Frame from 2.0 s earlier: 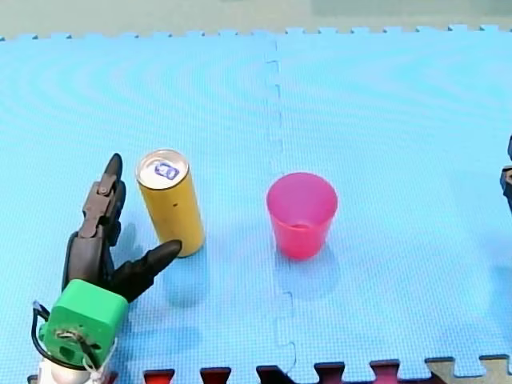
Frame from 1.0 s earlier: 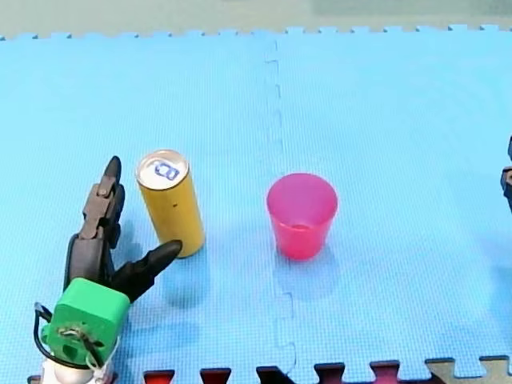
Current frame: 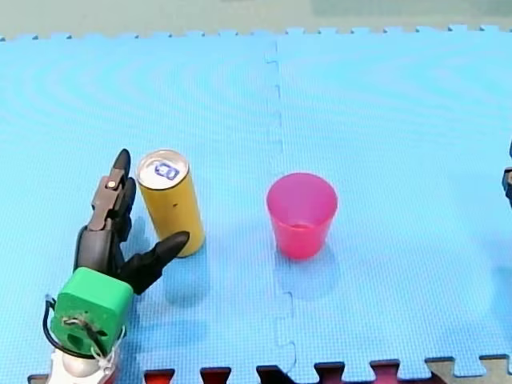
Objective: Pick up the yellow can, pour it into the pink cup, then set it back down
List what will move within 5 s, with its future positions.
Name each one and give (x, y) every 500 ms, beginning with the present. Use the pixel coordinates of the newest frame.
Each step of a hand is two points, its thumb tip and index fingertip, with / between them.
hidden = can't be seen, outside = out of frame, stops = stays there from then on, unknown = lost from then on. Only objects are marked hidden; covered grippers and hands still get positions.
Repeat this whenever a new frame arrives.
left robot hand: (188, 234)/(126, 150) (200, 217)/(139, 135) (204, 215)/(142, 133) (207, 214)/(147, 131) (207, 211)/(148, 130) (201, 212)/(138, 134) (199, 212)/(124, 139) (198, 215)/(123, 143) (200, 204)/(127, 132) (204, 190)/(131, 120) (205, 187)/(133, 117)

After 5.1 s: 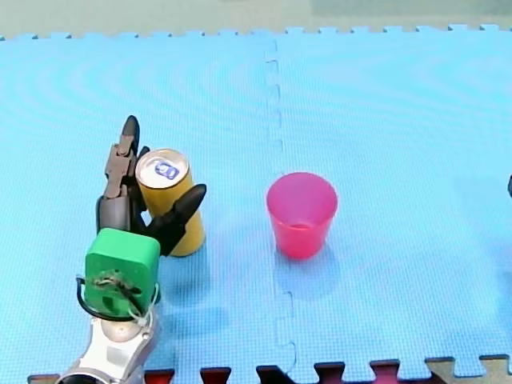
left robot hand: (205, 186)/(133, 117) (206, 189)/(131, 118) (201, 210)/(127, 137) (196, 231)/(123, 157) (180, 232)/(103, 160) (162, 229)/(84, 158) (166, 231)/(84, 157) (171, 232)/(84, 157) (174, 233)/(85, 158) (183, 246)/(98, 160) (190, 258)/(108, 165)

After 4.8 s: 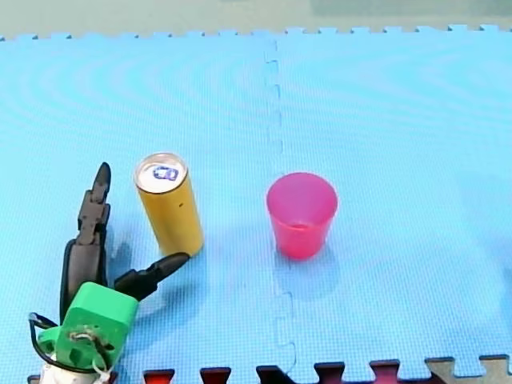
left robot hand: (188, 255)/(106, 164) (190, 256)/(109, 163) (189, 249)/(106, 160) (203, 241)/(124, 148) (214, 250)/(139, 154) (214, 258)/(145, 165) (207, 249)/(142, 165) (204, 242)/(141, 160) (203, 239)/(142, 154) (203, 237)/(146, 150) (206, 234)/(150, 147)

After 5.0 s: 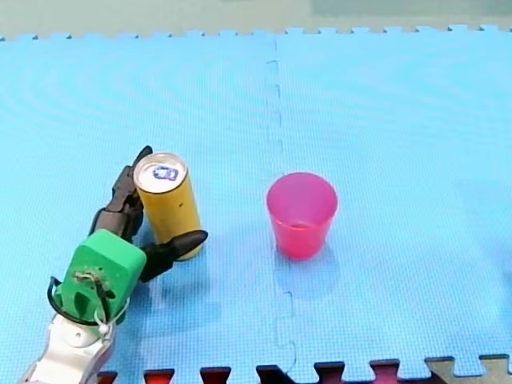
yellow can: (170, 206) (170, 206) (170, 206) (172, 191) (168, 190) (167, 189) (162, 160) (173, 136) (184, 126) (203, 111) (217, 122)
left robot hand: (206, 234)/(150, 147) (211, 222)/(153, 140) (209, 218)/(156, 140) (203, 195)/(160, 139) (201, 196)/(161, 143) (199, 195)/(161, 143) (194, 166)/(155, 115) (206, 144)/(163, 91) (217, 140)/(179, 80) (236, 133)/(202, 69) (249, 147)/(224, 77)

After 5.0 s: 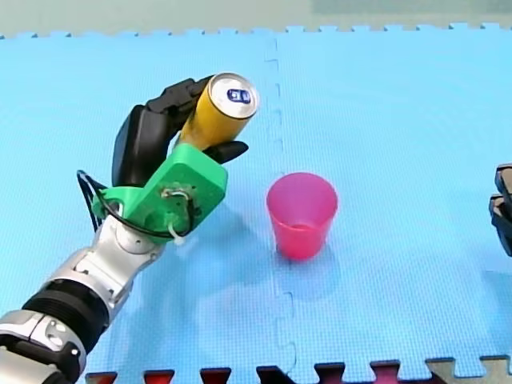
yellow can: (216, 121) (238, 133) (249, 140) (249, 150) (237, 142) (230, 130) (228, 124) (226, 122) (222, 120) (209, 136) (203, 149)
left robot hand: (247, 146)/(222, 76) (268, 162)/(247, 90) (278, 174)/(262, 100) (272, 187)/(267, 109) (261, 176)/(253, 98) (257, 162)/(245, 83) (252, 158)/(244, 77) (249, 155)/(243, 74) (247, 154)/(234, 73) (241, 163)/(215, 87) (236, 173)/(204, 101)

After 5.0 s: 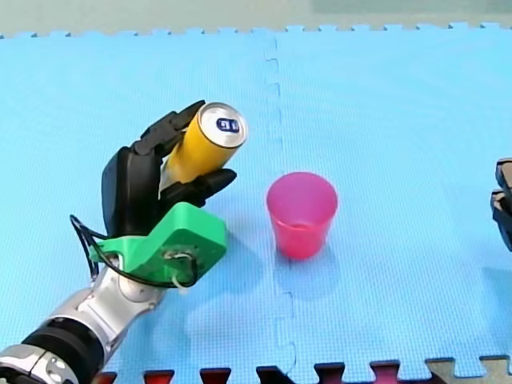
yellow can: (202, 150) (196, 168) (184, 196) (177, 201) (168, 177) (163, 161) (167, 162) (171, 164) (171, 166) (161, 171) (158, 175)
left robot hand: (235, 174)/(204, 102) (226, 183)/(186, 122) (213, 209)/(172, 154) (205, 213)/(163, 159) (197, 190)/(155, 135) (193, 173)/(150, 119) (195, 171)/(148, 123) (196, 168)/(147, 126) (197, 170)/(147, 129) (190, 176)/(144, 131) (187, 180)/(142, 134)

